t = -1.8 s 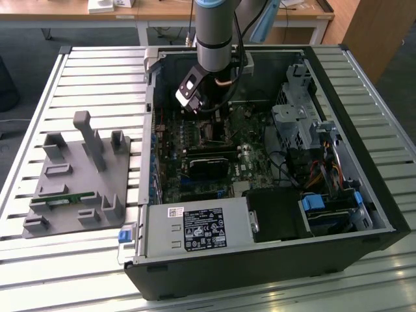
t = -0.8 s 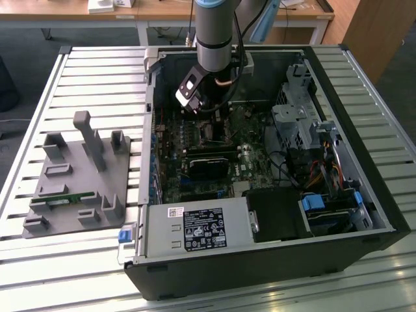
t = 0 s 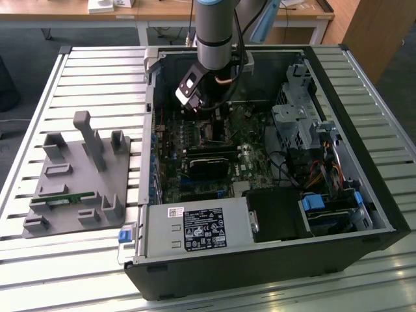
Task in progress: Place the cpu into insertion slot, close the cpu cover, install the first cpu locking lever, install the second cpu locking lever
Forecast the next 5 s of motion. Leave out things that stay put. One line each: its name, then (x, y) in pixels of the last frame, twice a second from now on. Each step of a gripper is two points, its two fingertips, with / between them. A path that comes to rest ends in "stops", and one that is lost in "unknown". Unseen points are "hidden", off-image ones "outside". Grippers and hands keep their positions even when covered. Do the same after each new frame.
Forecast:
black robot gripper: (216, 133)/(214, 126) (216, 133)/(215, 126) (216, 132)/(215, 125) (216, 131)/(215, 124) (216, 131)/(215, 124) (216, 130)/(215, 124) (216, 129)/(215, 123) (216, 128)/(215, 122) (217, 126)/(215, 119) (217, 122)/(216, 116) (218, 118)/(217, 112)

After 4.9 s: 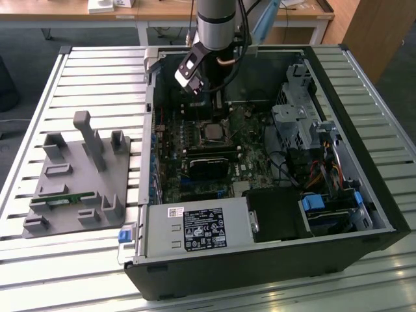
black robot gripper: (218, 119)/(216, 112) (218, 115)/(217, 108) (219, 111)/(217, 104) (220, 107)/(218, 101) (223, 107)/(221, 101) (226, 108)/(225, 101) (229, 108)/(228, 102) (233, 109)/(232, 102) (237, 109)/(236, 103) (241, 110)/(240, 103) (244, 110)/(243, 104)

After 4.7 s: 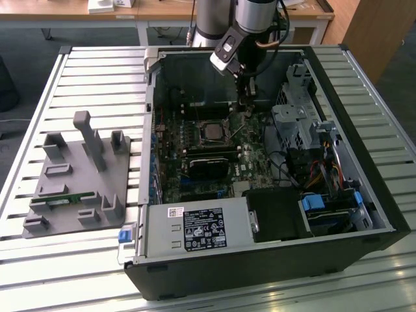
black robot gripper: (243, 110)/(242, 103) (244, 110)/(243, 104) (245, 111)/(244, 104) (247, 111)/(245, 104) (248, 111)/(246, 105) (249, 112)/(248, 105) (250, 112)/(249, 106) (251, 113)/(250, 106) stops

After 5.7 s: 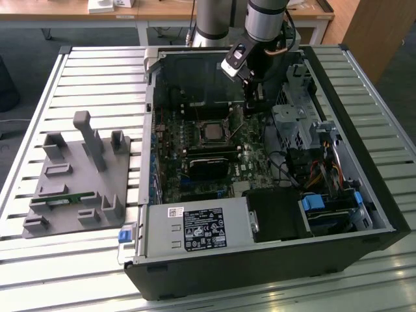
metal CPU socket cover: (235, 122) (234, 121) (234, 121) (233, 121) (232, 121) (231, 120) (230, 120) (229, 120) (227, 120) (226, 120) (219, 125)
black robot gripper: (249, 116)/(248, 110) (248, 116)/(247, 110) (247, 116)/(246, 110) (246, 116)/(245, 110) (245, 116)/(243, 110) (243, 116)/(242, 110) (241, 116)/(240, 110) (239, 116)/(238, 110) (236, 116)/(235, 110) stops

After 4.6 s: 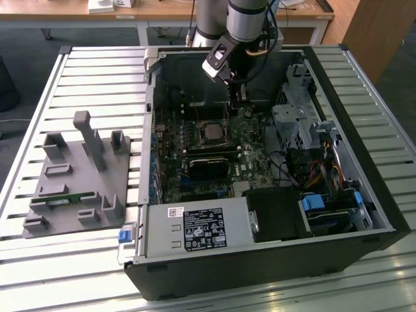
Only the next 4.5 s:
metal CPU socket cover: (226, 120) (218, 127) (213, 131) stops
black robot gripper: (235, 116)/(233, 109) (233, 116)/(232, 110) (232, 117)/(230, 110) (229, 118)/(228, 111) (226, 119)/(225, 112) (223, 121)/(222, 114) (220, 123)/(218, 116) (216, 124)/(215, 118) (213, 126)/(212, 120) (211, 127)/(210, 121)

